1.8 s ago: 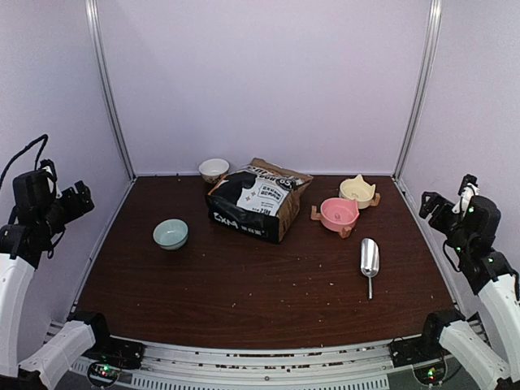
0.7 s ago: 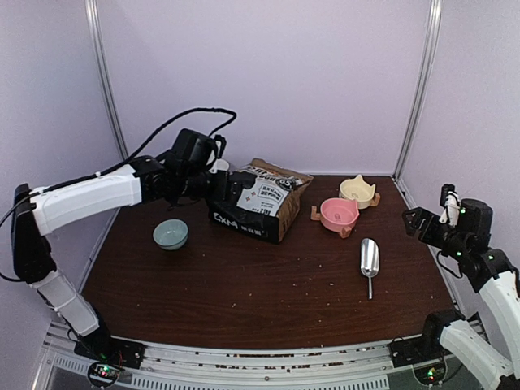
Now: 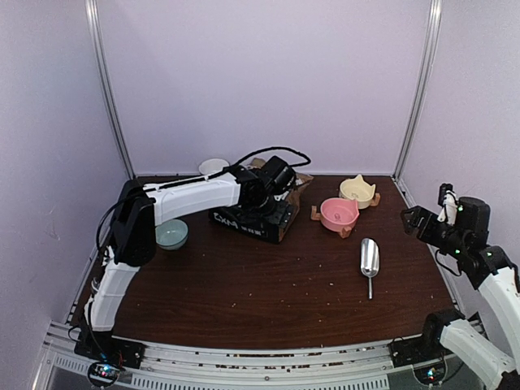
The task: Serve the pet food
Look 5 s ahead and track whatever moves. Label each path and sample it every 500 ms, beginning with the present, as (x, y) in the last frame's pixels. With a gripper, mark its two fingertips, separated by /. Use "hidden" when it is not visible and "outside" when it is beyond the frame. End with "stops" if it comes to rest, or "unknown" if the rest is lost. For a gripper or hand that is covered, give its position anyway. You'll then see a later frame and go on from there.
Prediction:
brown dog food bag: (258, 200) (259, 203) (264, 211) (255, 234) (250, 242) (250, 242) (255, 237) (299, 230) (295, 232) (284, 234) (284, 235)
robot's left gripper: (260, 209)/(285, 220) (273, 212)/(278, 214) (259, 227)/(259, 227) (200, 258)/(205, 261) (184, 221)/(213, 226) (179, 205)/(206, 204) (173, 205)/(201, 204) (143, 192)/(169, 186) (169, 163)/(197, 159) (192, 182)/(215, 174) (210, 181)/(230, 172)
robot's right gripper: (401, 213)/(425, 224) (399, 213)/(423, 224) (396, 213)/(420, 224) (389, 213)/(412, 223) (330, 228)/(348, 237) (299, 239)/(310, 247) (296, 235)/(296, 235) (296, 183)/(296, 183) (293, 182)/(293, 182) (267, 167)/(285, 172) (309, 169)/(331, 175)

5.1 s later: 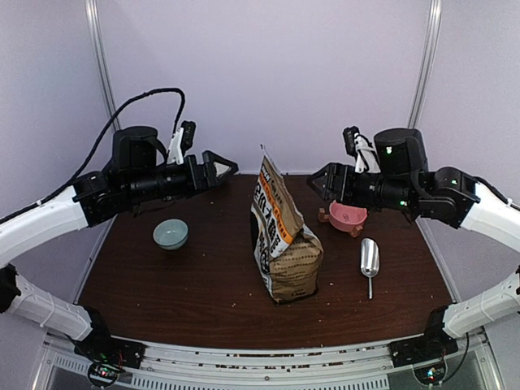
robot's left gripper: (217, 178)/(237, 169) (254, 171)/(269, 165) (256, 174)/(269, 168) (253, 182)/(264, 177) (254, 182)/(264, 177) (258, 185)/(260, 184) (244, 189)/(250, 186) (238, 163)/(248, 157) (245, 157)/(254, 151) (248, 159)/(257, 153) (253, 161)/(259, 157)
robot's right gripper: (309, 181)/(330, 185) (288, 214)/(305, 216) (278, 223)/(295, 223) (279, 222)/(296, 223) (275, 224)/(293, 224) (271, 227)/(290, 226) (274, 195)/(293, 193) (272, 167)/(285, 165) (268, 159)/(278, 158) (267, 161)/(274, 161) (264, 167)/(271, 166)

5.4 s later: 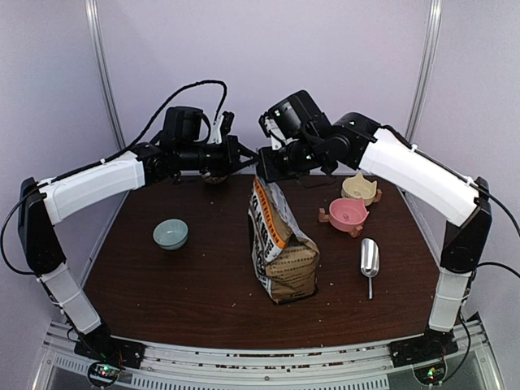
robot's left gripper: (257, 160)/(257, 159) (253, 167)/(260, 163) (254, 168)/(259, 164) (260, 169)/(264, 166) (269, 169)/(269, 169) (271, 169)/(271, 169) (271, 172)/(271, 172) (270, 172)/(270, 172) (265, 171)/(265, 171) stops
robot's right gripper: (260, 171)/(268, 170) (266, 170)/(266, 170) (269, 169)/(269, 169) (269, 169)/(269, 169) (273, 172)/(273, 172) (280, 171)/(280, 171) (280, 173)/(280, 173) (282, 173)/(282, 173) (302, 167)/(302, 167) (286, 166)/(300, 163) (274, 165)/(284, 164)

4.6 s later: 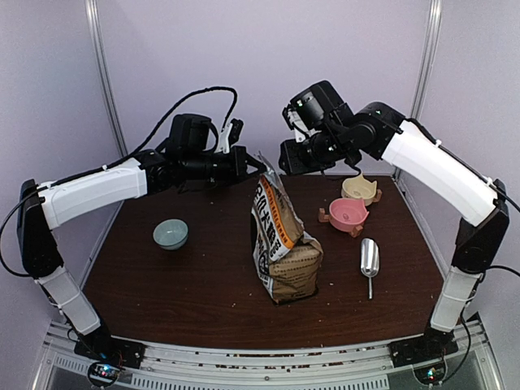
robot's left gripper: (264, 170)/(265, 170) (265, 170)/(265, 170) (265, 170)/(265, 170) (265, 171)/(265, 171) (266, 169)/(266, 169) (266, 169)/(266, 169) (265, 169)/(266, 169) (265, 169)/(265, 169) (262, 173)/(263, 173) (259, 169)/(259, 169) (253, 163)/(269, 160)
robot's right gripper: (283, 164)/(298, 161) (273, 166)/(283, 165) (271, 172)/(279, 171) (271, 174)/(271, 174) (276, 170)/(276, 170) (278, 169)/(278, 169) (279, 168)/(279, 168) (281, 168)/(281, 168) (290, 169)/(290, 169) (296, 165)/(296, 165) (291, 165)/(309, 160)

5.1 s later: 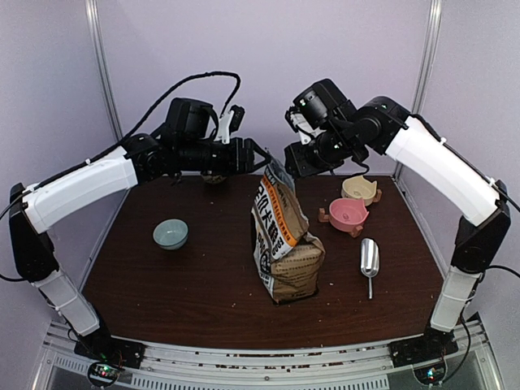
robot's left gripper: (254, 164)/(270, 161) (255, 167)/(272, 164) (259, 177)/(276, 173) (260, 182)/(279, 177) (260, 184)/(282, 177) (259, 181)/(281, 174) (270, 195)/(278, 192) (254, 181)/(254, 181) (248, 173)/(259, 175) (211, 166)/(232, 167) (209, 203)/(230, 200)
robot's right gripper: (290, 168)/(308, 162) (290, 177)/(301, 174) (288, 182)/(288, 182) (282, 183)/(282, 183) (285, 183)/(285, 183) (284, 183)/(284, 183) (286, 182)/(286, 182) (304, 176)/(304, 176) (302, 175)/(312, 174) (349, 212)/(376, 212) (358, 275)/(380, 277)

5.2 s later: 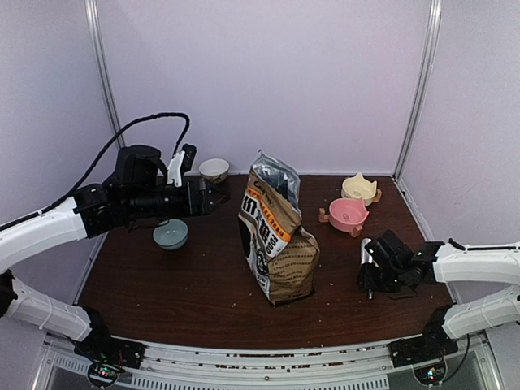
metal scoop: (370, 262) (368, 262) (353, 240) (303, 201) (284, 218) (274, 230) (274, 235) (275, 238) (273, 224) (271, 205) (271, 198)
robot's left gripper: (209, 200)/(229, 196) (208, 205)/(227, 200) (201, 201)/(220, 196) (211, 194)/(227, 188) (228, 202)/(240, 195) (240, 216)/(248, 213) (244, 220)/(247, 220) (247, 226)/(247, 226) (240, 218)/(240, 218) (235, 199)/(235, 198) (235, 199)/(235, 199)
robot's right gripper: (359, 279)/(376, 281) (361, 282)/(368, 283) (362, 245)/(364, 245) (316, 230)/(317, 228) (296, 249)/(298, 247) (297, 250)/(298, 247) (298, 248)/(299, 245) (303, 248)/(305, 244) (302, 225)/(329, 193) (303, 190)/(313, 192) (294, 194)/(297, 198)

